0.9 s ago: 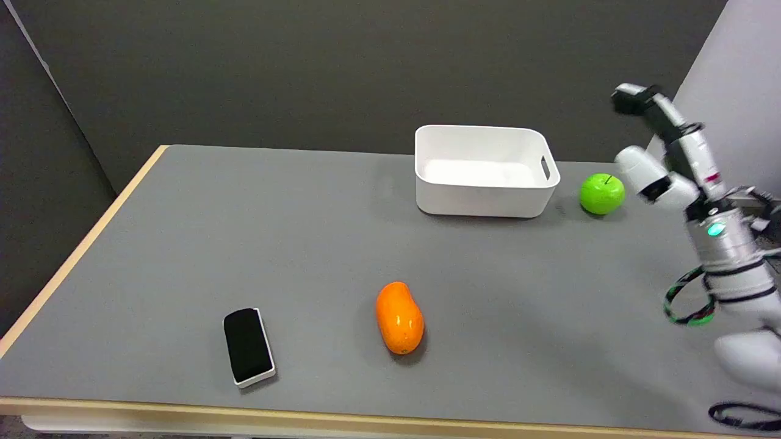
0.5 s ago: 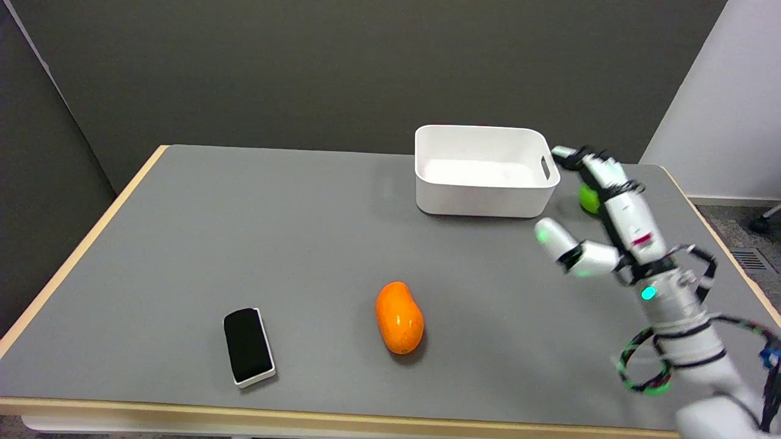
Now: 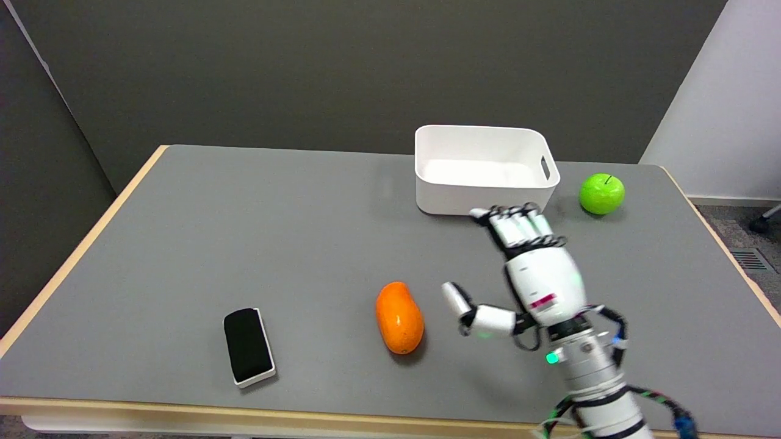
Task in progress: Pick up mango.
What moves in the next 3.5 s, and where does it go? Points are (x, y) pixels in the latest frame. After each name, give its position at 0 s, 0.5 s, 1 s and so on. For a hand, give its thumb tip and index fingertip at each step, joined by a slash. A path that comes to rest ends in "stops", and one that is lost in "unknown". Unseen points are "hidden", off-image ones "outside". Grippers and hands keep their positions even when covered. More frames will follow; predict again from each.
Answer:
white robot hand: (447, 287)/(471, 213) (375, 322)/(403, 244) (356, 343)/(384, 268) (361, 341)/(390, 267) (365, 339)/(396, 267) (370, 338)/(402, 266) (379, 340)/(399, 274) (376, 344)/(399, 278)

